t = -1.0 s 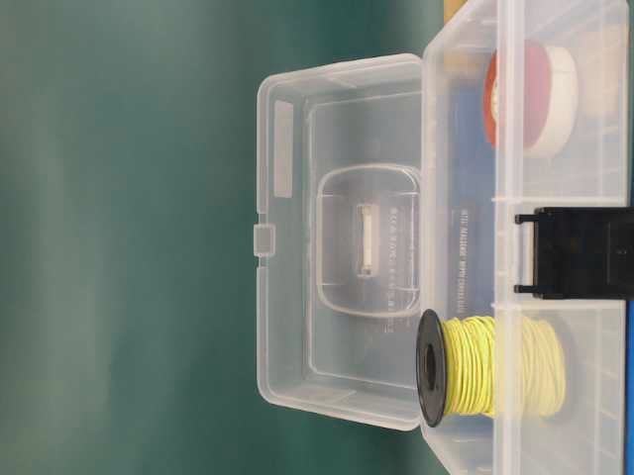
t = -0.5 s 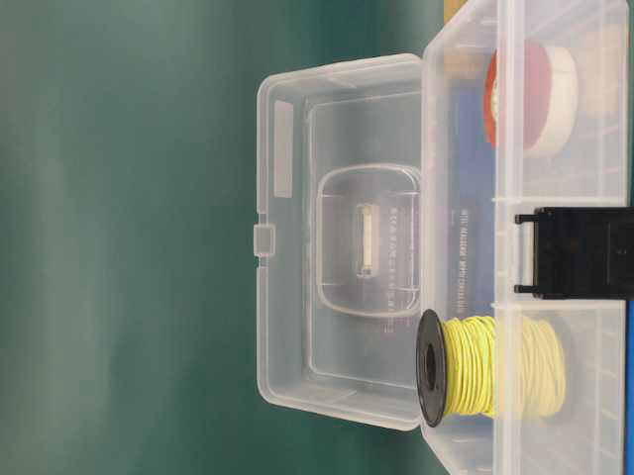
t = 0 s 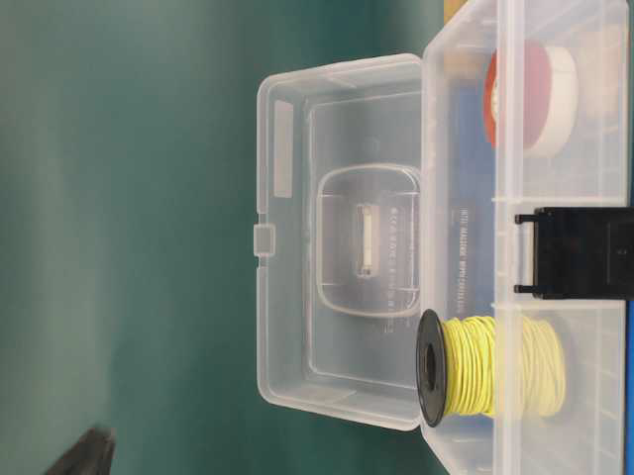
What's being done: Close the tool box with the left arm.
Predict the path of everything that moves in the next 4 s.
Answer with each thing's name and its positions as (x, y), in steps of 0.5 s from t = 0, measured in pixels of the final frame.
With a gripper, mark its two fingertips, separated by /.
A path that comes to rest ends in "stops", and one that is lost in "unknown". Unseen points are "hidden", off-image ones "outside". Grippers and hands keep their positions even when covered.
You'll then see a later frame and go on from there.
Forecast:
translucent plastic toolbox lid: (342, 240) (342, 240) (341, 240) (332, 241) (332, 242) (428, 238) stops
black robot gripper: (101, 428)/(111, 435) (230, 303)/(235, 307) (292, 288)/(297, 293) (265, 286)/(271, 291) (215, 311)/(225, 330) (218, 387)/(229, 462) outside outside outside

